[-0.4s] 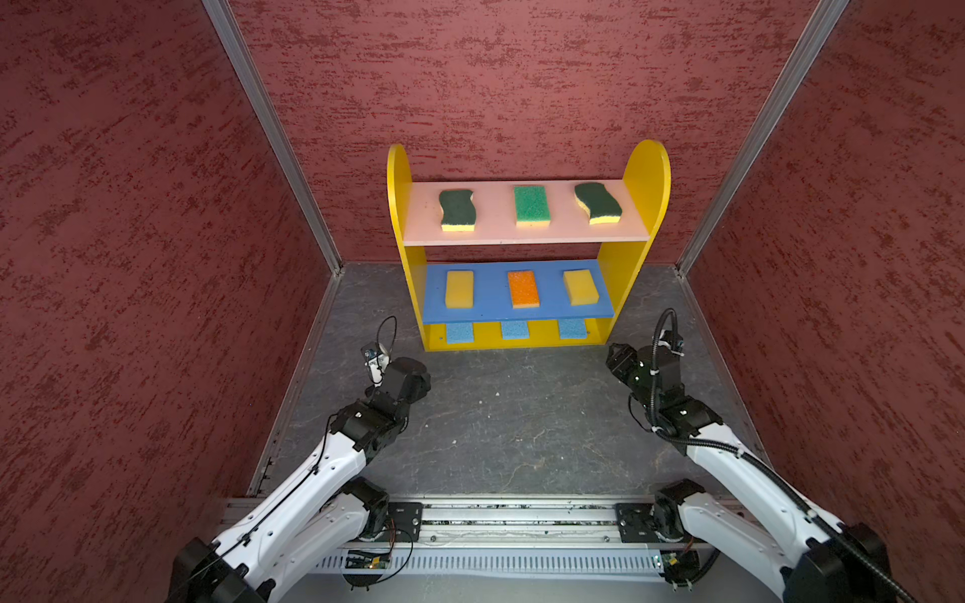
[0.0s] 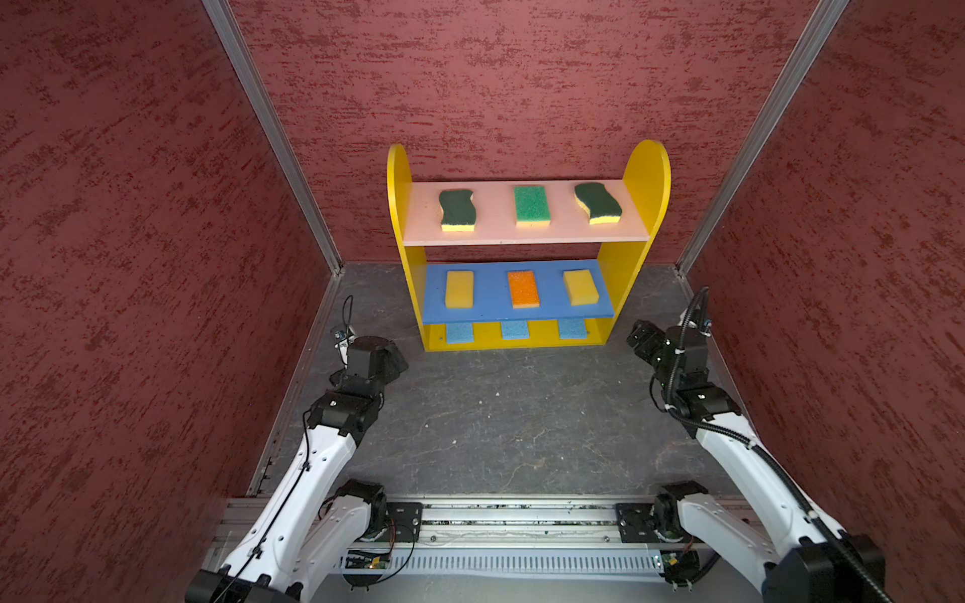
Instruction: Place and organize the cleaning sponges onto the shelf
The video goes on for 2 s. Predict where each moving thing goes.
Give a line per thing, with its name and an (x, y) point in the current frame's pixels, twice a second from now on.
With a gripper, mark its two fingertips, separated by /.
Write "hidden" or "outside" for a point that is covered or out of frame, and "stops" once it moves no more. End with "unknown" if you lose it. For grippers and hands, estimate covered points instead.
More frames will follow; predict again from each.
robot's left gripper: (352, 369)/(390, 348) (328, 368)/(365, 345) (347, 355)/(384, 341) (371, 338)/(406, 332) (372, 338)/(408, 334)
robot's right gripper: (639, 322)/(667, 341) (677, 329)/(705, 355) (668, 344)/(700, 366) (658, 339)/(692, 354) (642, 342)/(676, 350)

